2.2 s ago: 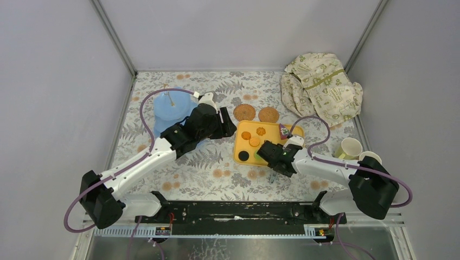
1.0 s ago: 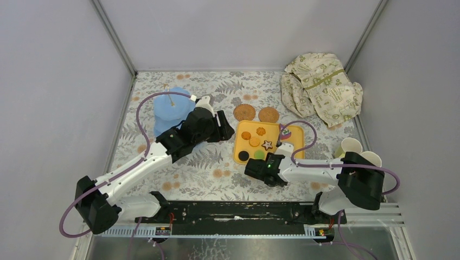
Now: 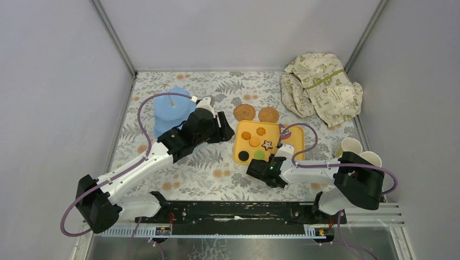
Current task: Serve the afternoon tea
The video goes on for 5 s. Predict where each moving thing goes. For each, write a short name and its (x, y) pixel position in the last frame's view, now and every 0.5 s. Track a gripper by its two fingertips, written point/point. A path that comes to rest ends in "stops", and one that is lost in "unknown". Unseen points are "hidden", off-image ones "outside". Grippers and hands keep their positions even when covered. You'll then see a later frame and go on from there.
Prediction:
pink cake slice: hidden hidden hidden hidden (258, 140) (232, 136) hidden hidden hidden hidden (167, 140)
left gripper: (222, 111)/(216, 114) (222, 111)/(216, 114) (220, 110)/(214, 113) (215, 105)/(209, 109) (202, 97)/(196, 102) (180, 91)/(175, 97) (171, 89)/(166, 96) (158, 82)/(153, 91) (147, 79)/(142, 89) stops
right gripper: (266, 177)/(273, 178) (268, 174)/(275, 175) (270, 169)/(276, 170) (268, 165)/(273, 165) (258, 163)/(264, 163) (233, 159)/(238, 159) (211, 159)/(217, 158) (199, 159)/(205, 156) (191, 158)/(197, 155) (185, 157)/(190, 154) (180, 157)/(185, 153)

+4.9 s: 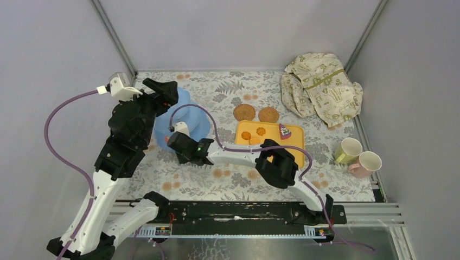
pink cake slice: (167, 140) (167, 141) (167, 141) (168, 141) (172, 142) (176, 141) (179, 140) stops
left gripper: (145, 80)/(141, 90) (147, 83)/(143, 93) (147, 83)/(143, 93) (148, 84)/(144, 93) (149, 85)/(144, 94) (148, 85)/(143, 95) (147, 85)/(143, 95) (147, 85)/(143, 95) (148, 85)/(143, 94) (147, 86)/(143, 95) (144, 90)/(141, 98)
right gripper: (180, 157)/(185, 153) (179, 157)/(184, 154) (178, 158)/(183, 154) (179, 160)/(184, 156) (180, 163)/(185, 159) (181, 164)/(188, 161) (184, 164)/(191, 161) (186, 164)/(193, 161) (188, 164)/(195, 161) (202, 163)/(209, 160) (225, 162)/(233, 159)

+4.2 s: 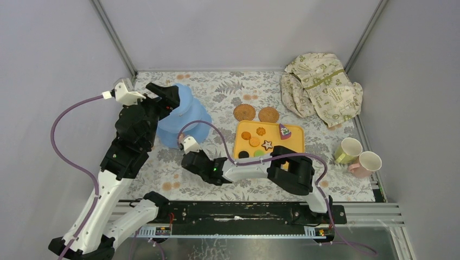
blue tiered cake stand: (183, 118) (183, 118) (183, 118) (183, 118) (183, 118) (183, 118) (183, 118) (186, 117) (190, 116) (196, 115) (200, 114)
pink cake slice: (180, 140) (180, 140) (180, 140) (180, 140) (180, 140) (180, 140) (180, 140) (184, 139) (187, 138) (189, 136) (190, 134)
small serving tongs: hidden hidden hidden (258, 149) (263, 148) (266, 146) (269, 145) (270, 145) (271, 144) (274, 144) (277, 144)
left gripper: (149, 84)/(144, 93) (145, 88)/(142, 96) (142, 92)/(140, 100) (139, 96)/(137, 103) (148, 83)/(144, 90) (153, 75)/(148, 80) (157, 71)/(153, 75) (160, 70)/(156, 74) (166, 70)/(163, 73) (179, 69)/(175, 72) (186, 73)/(182, 76)
right gripper: (190, 164)/(197, 161) (213, 163)/(220, 160) (235, 161)/(243, 159) (258, 160)/(266, 158) (263, 160)/(271, 158) (266, 158)/(274, 156) (268, 157)/(276, 155) (269, 156)/(277, 154) (270, 156)/(278, 153) (273, 155)/(281, 153) (276, 155)/(284, 153)

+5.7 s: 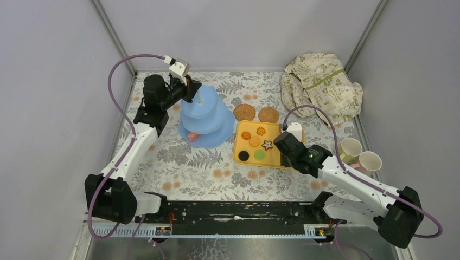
small serving tongs: hidden hidden hidden (285, 152) (283, 152) (283, 149) (282, 145) (282, 142) (282, 140) (283, 144) (285, 146)
left gripper: (190, 76)/(186, 79) (188, 74)/(180, 76) (187, 73)/(171, 71) (190, 73)/(166, 72) (184, 73)/(158, 76) (185, 76)/(157, 78) (187, 77)/(158, 80) (189, 79)/(160, 80) stops
right gripper: (282, 158)/(290, 157) (282, 158)/(290, 158) (282, 158)/(290, 158) (281, 158)/(289, 159) (278, 157)/(286, 159) (278, 154)/(285, 155) (277, 150)/(285, 152) (277, 147)/(285, 148) (278, 145)/(285, 147) (279, 148)/(286, 150) (278, 149)/(284, 150)

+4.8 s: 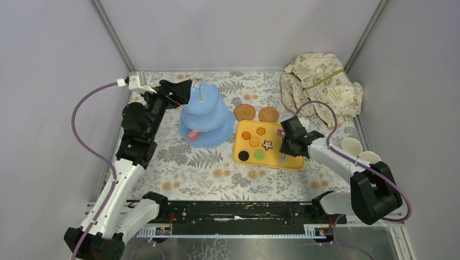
purple cake slice: (282, 133) hidden hidden hidden hidden hidden hidden hidden hidden (218, 127) hidden
right gripper: (281, 150)/(287, 152) (272, 147)/(277, 147) (262, 143)/(267, 143) (253, 140)/(257, 139) (243, 136)/(247, 134) (234, 133)/(237, 130) (225, 130)/(227, 125) (223, 132)/(226, 127) (222, 134)/(225, 130) (221, 137)/(224, 133) (219, 142)/(224, 137)

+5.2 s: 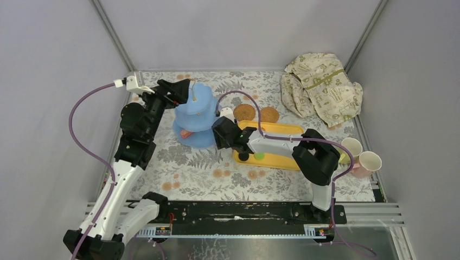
right gripper: (218, 144)/(224, 140) (220, 145)/(225, 141) (222, 146)/(227, 141) (222, 146)/(228, 141) (223, 146)/(229, 142) (224, 146)/(230, 142) (227, 149)/(233, 144) (230, 151)/(236, 147) (244, 156)/(251, 153) (258, 161)/(266, 159) (264, 171)/(272, 170)

